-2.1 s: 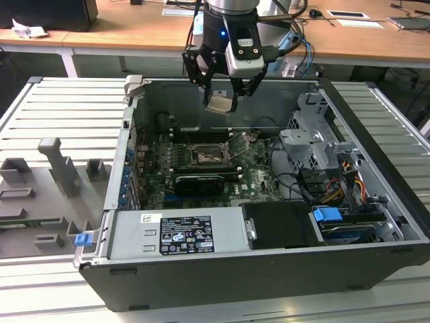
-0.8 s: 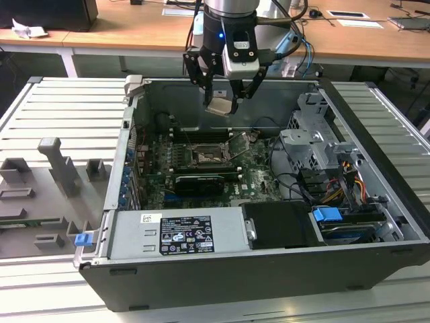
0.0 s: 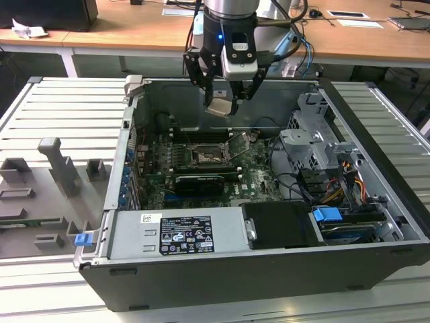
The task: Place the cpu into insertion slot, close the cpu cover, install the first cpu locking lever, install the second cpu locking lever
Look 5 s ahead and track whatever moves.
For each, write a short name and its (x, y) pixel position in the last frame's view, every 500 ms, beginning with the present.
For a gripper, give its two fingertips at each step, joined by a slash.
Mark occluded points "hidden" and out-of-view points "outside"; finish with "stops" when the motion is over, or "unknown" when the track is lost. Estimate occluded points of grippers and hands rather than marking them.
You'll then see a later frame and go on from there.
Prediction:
silver square CPU chip: (219, 108) (219, 109) (219, 109) (219, 110) (219, 112) (219, 114) (219, 116) (219, 118) (220, 119) (220, 121) (220, 123)
gripper: (232, 116)/(210, 109) (232, 116)/(210, 110) (232, 118)/(211, 110) (232, 119)/(211, 111) (232, 120)/(211, 112) (232, 121)/(211, 113) (231, 124)/(212, 115) (231, 127)/(213, 117) (231, 129)/(214, 118) (231, 131)/(215, 120) (231, 134)/(216, 122)

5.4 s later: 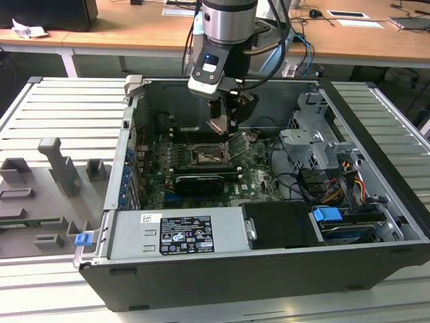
silver square CPU chip: (220, 124) (220, 126) (220, 127) (220, 128) (220, 130) (220, 132) stops
gripper: (230, 135)/(216, 123) (230, 137)/(217, 124) (230, 138)/(217, 125) (230, 139)/(217, 126) (229, 140)/(219, 126) (228, 142)/(218, 128) (227, 144)/(219, 130) stops

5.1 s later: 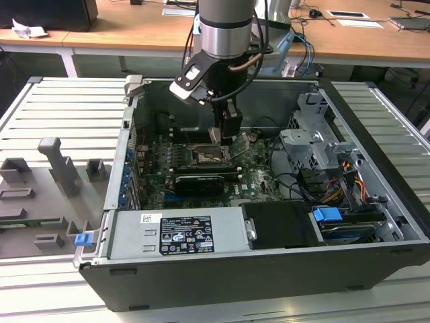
silver square CPU chip: (220, 135) (220, 137) (218, 139) (215, 142) (214, 146) stops
gripper: (226, 147)/(220, 133) (224, 149)/(221, 134) (221, 152)/(219, 137) (219, 154)/(219, 139) (217, 158)/(217, 143) (218, 159)/(216, 144) stops

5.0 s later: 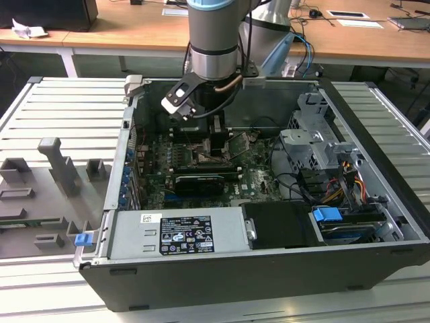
gripper: (216, 158)/(214, 143) (214, 158)/(213, 144) (214, 158)/(212, 144) (213, 159)/(212, 144) (213, 159)/(211, 144) (212, 159)/(210, 144) (211, 158)/(209, 144) (210, 160)/(209, 146) (210, 163)/(209, 149) stops

